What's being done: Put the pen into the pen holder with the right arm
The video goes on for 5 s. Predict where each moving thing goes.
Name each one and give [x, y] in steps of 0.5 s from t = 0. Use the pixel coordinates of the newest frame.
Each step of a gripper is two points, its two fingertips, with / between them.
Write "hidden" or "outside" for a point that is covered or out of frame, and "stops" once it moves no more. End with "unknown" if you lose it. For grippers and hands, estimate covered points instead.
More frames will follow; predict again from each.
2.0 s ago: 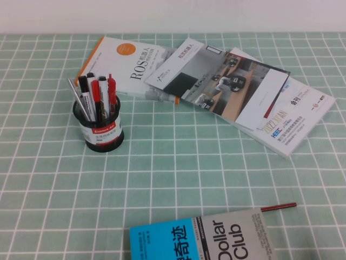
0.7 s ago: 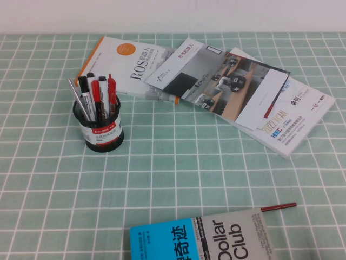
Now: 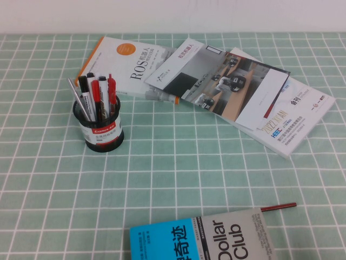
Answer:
robot's right gripper: outside outside outside [322, 170]/[322, 170] [278, 177]/[278, 177] [277, 188]/[277, 175] [275, 202]/[273, 187] [269, 203]/[263, 185] [269, 205]/[263, 188] [272, 203]/[266, 185] [265, 210]/[260, 192]

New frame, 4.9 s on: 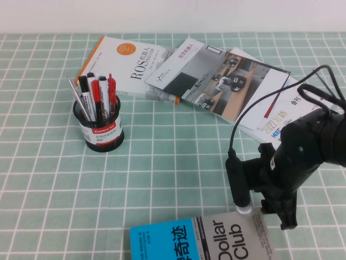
red pencil with eraser: [249, 211] hidden [245, 198] [200, 107] [151, 59] [100, 59] [89, 79] [82, 97] stops
robot's right gripper: [266, 208]/[261, 190] [266, 211]/[264, 205] [269, 198]/[269, 196] [226, 131]/[228, 129] [156, 78]/[158, 77] [97, 78]/[99, 77] [92, 98]/[94, 97] [89, 108]/[102, 100] [90, 78]/[101, 71] [184, 47]/[184, 47] [305, 130]/[305, 130]

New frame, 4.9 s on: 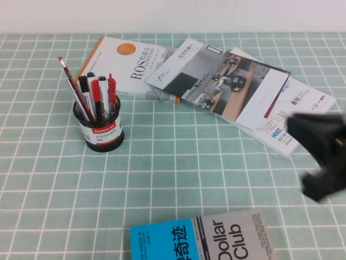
robot's right gripper: [292, 118]/[293, 118] [336, 173]/[336, 173] outside outside outside outside stops

